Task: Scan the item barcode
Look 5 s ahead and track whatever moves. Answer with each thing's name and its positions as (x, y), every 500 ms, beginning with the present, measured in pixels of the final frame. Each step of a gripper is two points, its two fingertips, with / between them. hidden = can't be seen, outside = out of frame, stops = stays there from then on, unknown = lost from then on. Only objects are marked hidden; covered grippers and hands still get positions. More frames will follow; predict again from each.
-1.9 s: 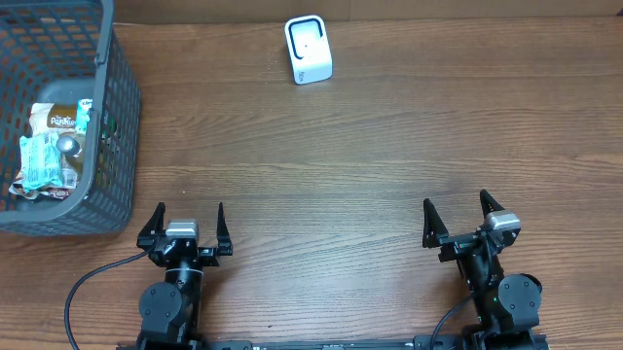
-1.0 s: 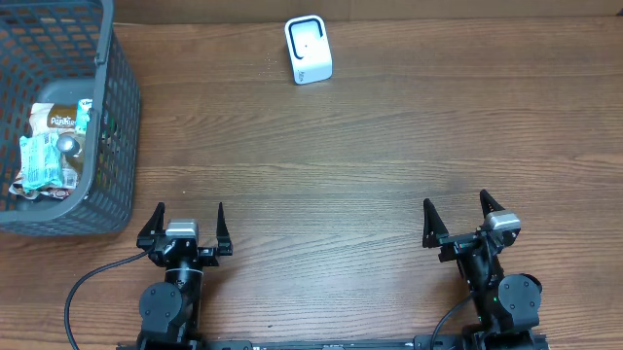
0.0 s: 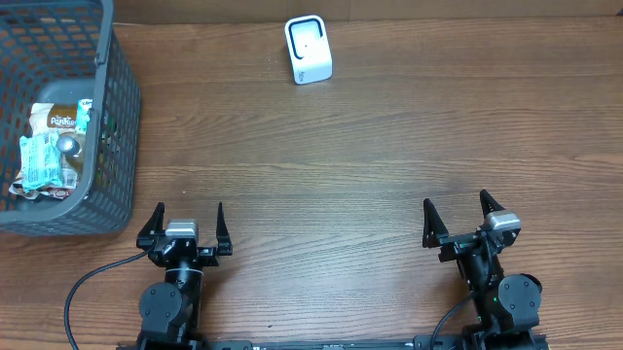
robot's left gripper: (164, 205)/(217, 204) (164, 205)/(217, 204) (164, 205)/(217, 204) (164, 205)/(217, 204) (164, 205)/(217, 204) (164, 205)/(218, 204) (164, 205)/(218, 204) (164, 204)/(217, 203) (163, 203)/(217, 202) (150, 189)/(212, 192) (57, 246)/(159, 261)

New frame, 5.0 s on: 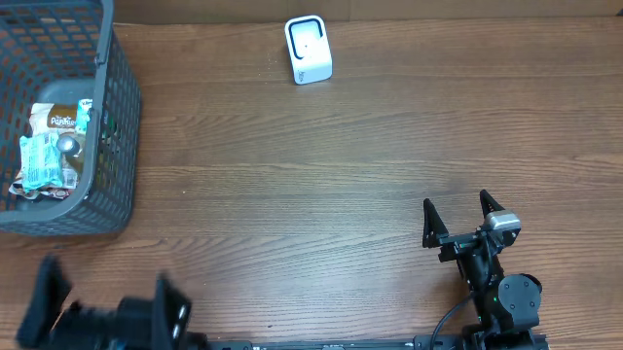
robot's left gripper: (57, 246)/(159, 261) outside outside/(69, 276) outside/(65, 70) (73, 32)/(158, 52) (141, 50)/(208, 73) (19, 28)/(99, 19) outside/(44, 101) (45, 165)/(95, 142) (60, 171)/(104, 150) (68, 165)/(109, 147)

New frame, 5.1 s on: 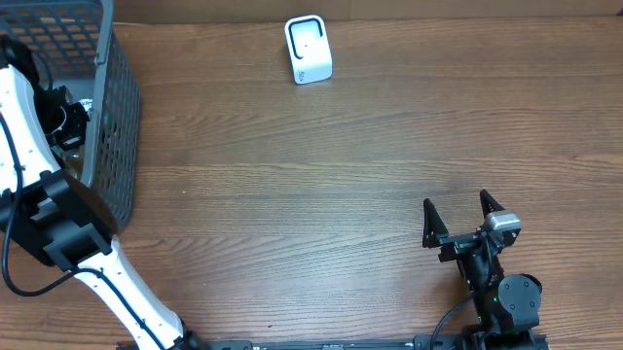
yellow bottle with silver cap: (75, 153) (75, 153) (75, 153) (64, 127) (53, 102) (60, 36) (189, 36) (319, 96) (383, 154) (385, 159) (383, 161)
robot's left gripper: (68, 165)/(109, 147) (68, 164)/(108, 146) (71, 164)/(109, 148) (78, 159)/(99, 150) (28, 103)/(44, 97) (9, 38)/(27, 30) (167, 44)/(184, 42) (324, 102)/(338, 106) (376, 150)/(388, 156) stops

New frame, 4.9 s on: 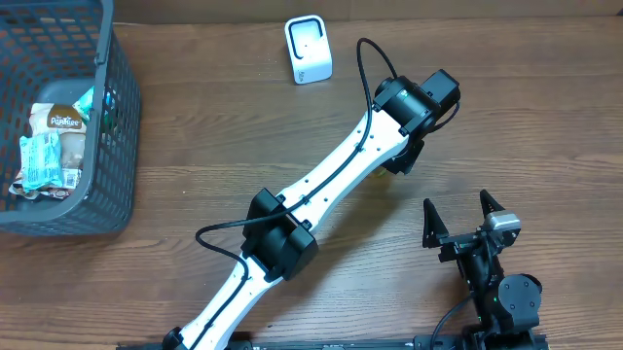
yellow bottle with silver cap: (385, 159) (378, 167) (372, 171) stops
gray plastic basket: (60, 119) (60, 119) (60, 119) (60, 119) (60, 119) (60, 119) (58, 111) (56, 106) stops
robot's left gripper: (375, 154)/(386, 160) (367, 159)/(384, 167) (356, 151)/(399, 172) (278, 2)/(340, 16) outside (1, 80)/(47, 56) (60, 88)/(98, 72) (63, 86)/(103, 70) (80, 99)/(108, 88) (69, 107)/(98, 93) (57, 119)/(101, 98)

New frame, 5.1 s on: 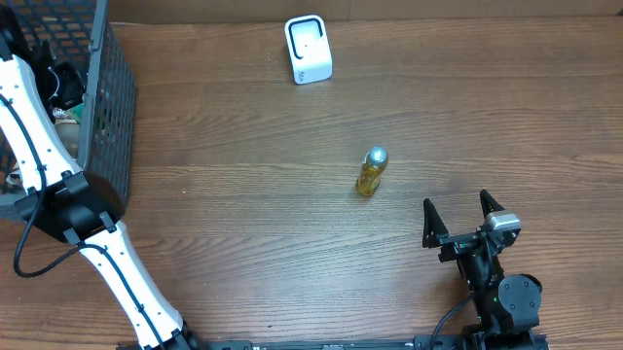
robot's left gripper: (58, 119)/(102, 97) (57, 107)/(97, 81) (55, 106)/(95, 78) (59, 119)/(98, 90) (61, 127)/(99, 100) (49, 122)/(92, 94) (62, 118)/(107, 101) (74, 129)/(116, 113) (80, 132)/(119, 116) (90, 133)/(117, 122) (83, 132)/(120, 117)

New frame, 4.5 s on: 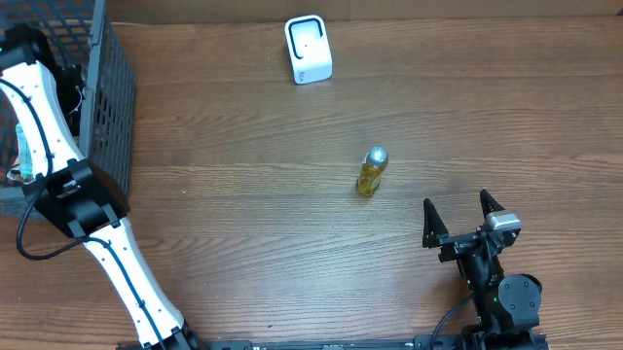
green tissue pack: hidden hidden hidden hidden (68, 98) (58, 82) (172, 90) (310, 136) (316, 149) (313, 168) (316, 175)
robot's left gripper: (90, 133)/(117, 122) (83, 132)/(120, 117) (77, 119)/(113, 105) (87, 122)/(113, 111) (57, 98)/(86, 87) outside/(34, 25) (202, 35)/(241, 35) (307, 111)/(342, 118) (302, 132)/(335, 133) (300, 155)/(330, 156) (305, 161)/(335, 159)

